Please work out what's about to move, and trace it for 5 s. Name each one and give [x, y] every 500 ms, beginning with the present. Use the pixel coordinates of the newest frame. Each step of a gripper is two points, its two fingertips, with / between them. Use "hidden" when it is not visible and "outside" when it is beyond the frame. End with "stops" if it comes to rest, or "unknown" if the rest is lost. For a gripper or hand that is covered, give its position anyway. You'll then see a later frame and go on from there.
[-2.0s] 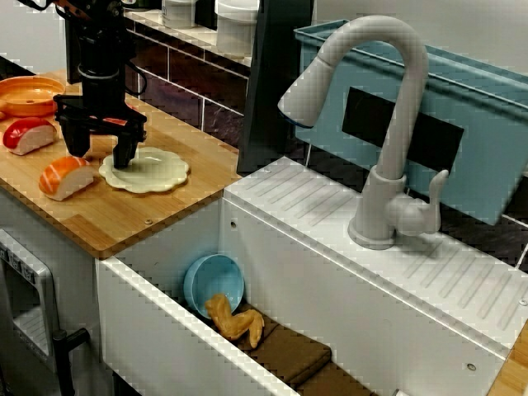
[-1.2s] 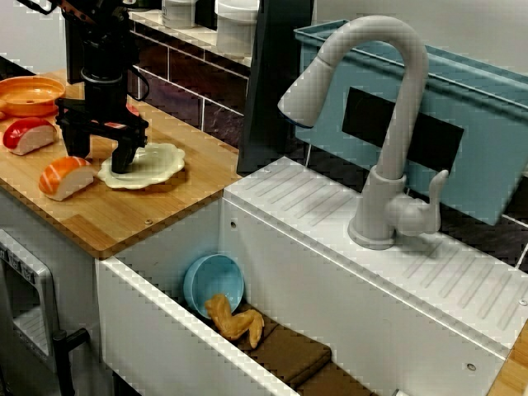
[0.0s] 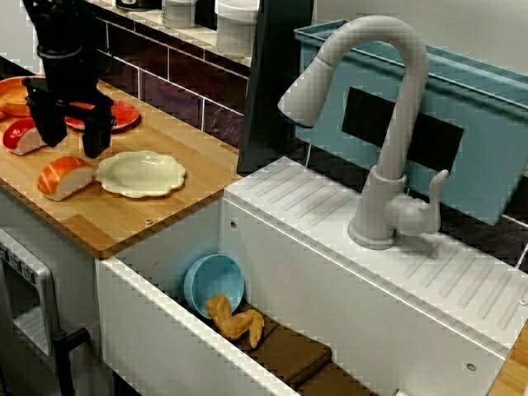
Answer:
orange salmon sushi: [65, 178] [65, 178] [65, 178] [65, 178] [66, 175] [69, 160] [82, 107] [92, 132] [102, 143] [113, 153] [118, 160]
black robot gripper: [54, 144]/[94, 154] [56, 151]/[94, 163] [55, 158]/[92, 171] [54, 166]/[90, 181] [53, 167]/[86, 183] [59, 155]/[88, 168] [71, 105]/[101, 116] [81, 129]/[111, 142] [92, 139]/[122, 152] [102, 150]/[133, 162] [104, 154]/[139, 167]

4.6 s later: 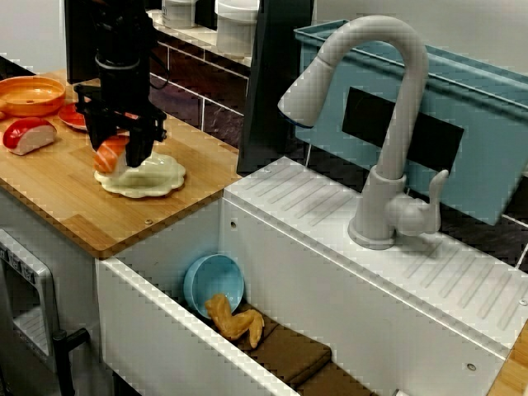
orange salmon sushi: [115, 155] [119, 161] [123, 167] [123, 167] [123, 166] [118, 166] [106, 158] [86, 136] [73, 112] [79, 89] [74, 82]
black robot gripper: [104, 152]/[135, 164] [104, 155]/[140, 168] [104, 158]/[145, 172] [104, 158]/[145, 172] [104, 158]/[144, 171] [101, 160]/[139, 172] [92, 155]/[126, 165] [71, 133]/[107, 141] [57, 113]/[93, 117] [62, 91]/[97, 92] [58, 83]/[92, 84]

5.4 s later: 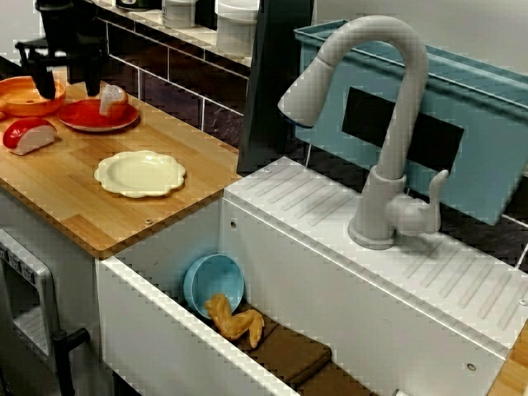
black robot gripper: [48, 97]/[93, 93] [55, 105]/[100, 104] [52, 102]/[95, 106] [55, 84]/[86, 93] [49, 101]/[74, 112] [38, 113]/[66, 126] [28, 113]/[56, 128] [9, 110]/[39, 124] [3, 108]/[33, 122] [4, 116]/[38, 129] [5, 125]/[35, 138]

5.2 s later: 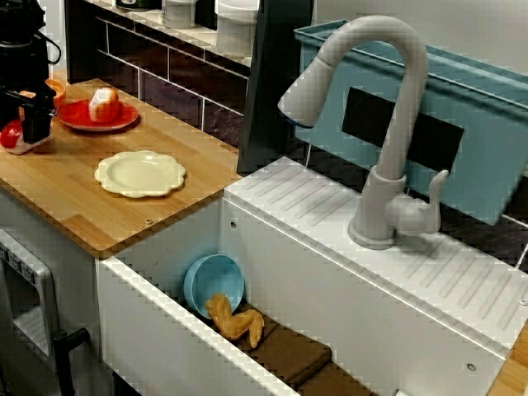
red and white sushi: [26, 135] [26, 136] [54, 104] [85, 64] [101, 31] [121, 6] [132, 4] [140, 6] [146, 41] [153, 85] [139, 90]
black robot gripper: [6, 129]/[34, 141] [8, 130]/[35, 143] [37, 99]/[64, 109] [68, 60]/[94, 67] [85, 25]/[110, 33] outside outside [128, 0]/[151, 8] [131, 35]/[156, 45] [135, 79]/[162, 91] [118, 84]/[146, 97]

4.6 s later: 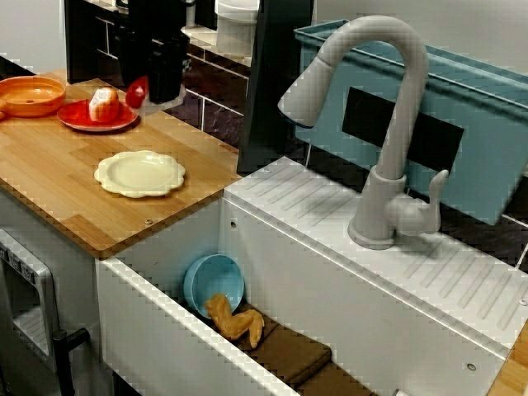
red and white sushi: [154, 93] [138, 93] [132, 108] [134, 116] [131, 132] [131, 144] [134, 156] [135, 162] [134, 166] stops
black robot gripper: [136, 87]/[163, 101] [117, 87]/[145, 100] [111, 101]/[140, 115] [114, 110]/[141, 125] [113, 126]/[139, 142] [114, 139]/[140, 155] [117, 151]/[143, 167] [116, 154]/[144, 171] [114, 153]/[144, 171] [108, 147]/[142, 166] [90, 128]/[125, 143]

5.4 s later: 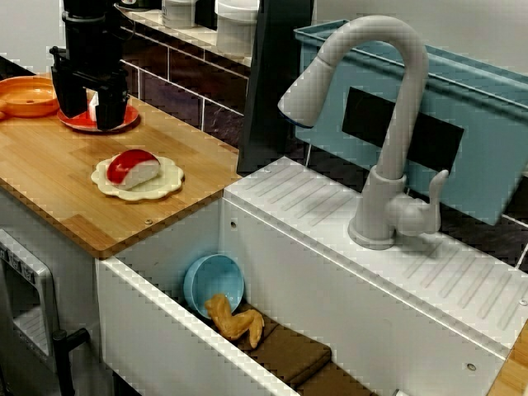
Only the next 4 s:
black robot gripper: [73, 115]/[109, 129] [57, 97]/[90, 114] [39, 88]/[73, 104] [33, 92]/[68, 107] [31, 93]/[66, 108] [32, 94]/[70, 105] [53, 97]/[92, 100] [80, 96]/[119, 99] [82, 97]/[120, 101]

